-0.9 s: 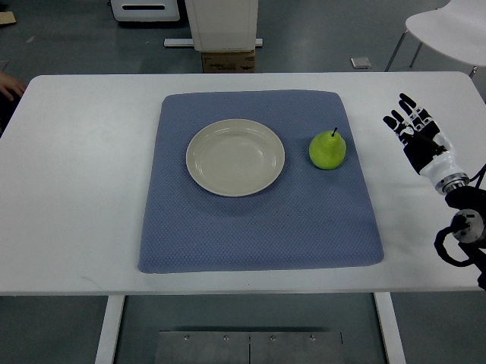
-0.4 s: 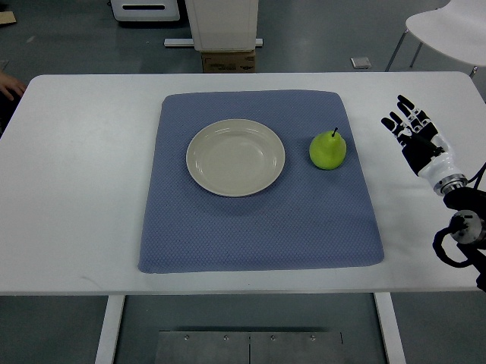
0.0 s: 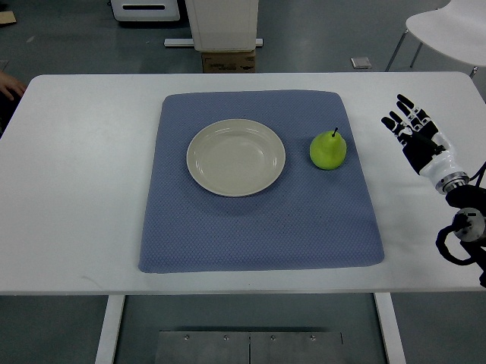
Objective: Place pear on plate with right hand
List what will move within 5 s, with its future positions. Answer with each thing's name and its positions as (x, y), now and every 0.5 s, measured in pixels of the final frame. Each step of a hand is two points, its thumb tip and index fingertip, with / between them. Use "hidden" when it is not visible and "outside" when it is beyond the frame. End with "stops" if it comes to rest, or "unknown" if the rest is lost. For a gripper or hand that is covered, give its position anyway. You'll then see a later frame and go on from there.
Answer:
green pear: (327, 150) (327, 150) (327, 150) (327, 150) (327, 150) (327, 150) (327, 149) (328, 145) (297, 132) (250, 137) (245, 147)
right robot hand: (382, 119)/(398, 95) (373, 121)/(389, 96) (377, 123)/(393, 96) (357, 136)/(370, 99) (336, 149)/(345, 107) (318, 160)/(323, 116) (308, 161)/(311, 120) (308, 149)/(311, 114) (279, 133)/(279, 97) (231, 140)/(229, 102) (224, 151)/(224, 114)

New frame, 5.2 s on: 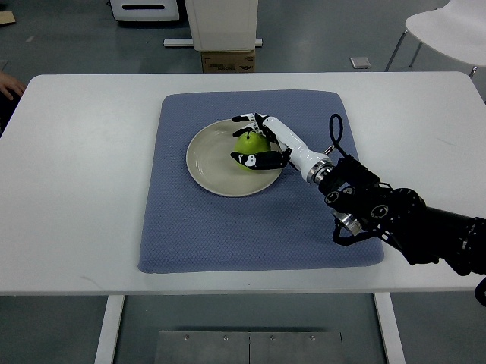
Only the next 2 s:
green pear: (252, 151) (257, 155) (259, 157) (261, 159) (262, 160)
right robot hand: (231, 154)/(232, 119) (235, 158)/(236, 122) (265, 137)/(272, 101) (302, 110)/(316, 74) (324, 95)/(342, 58)

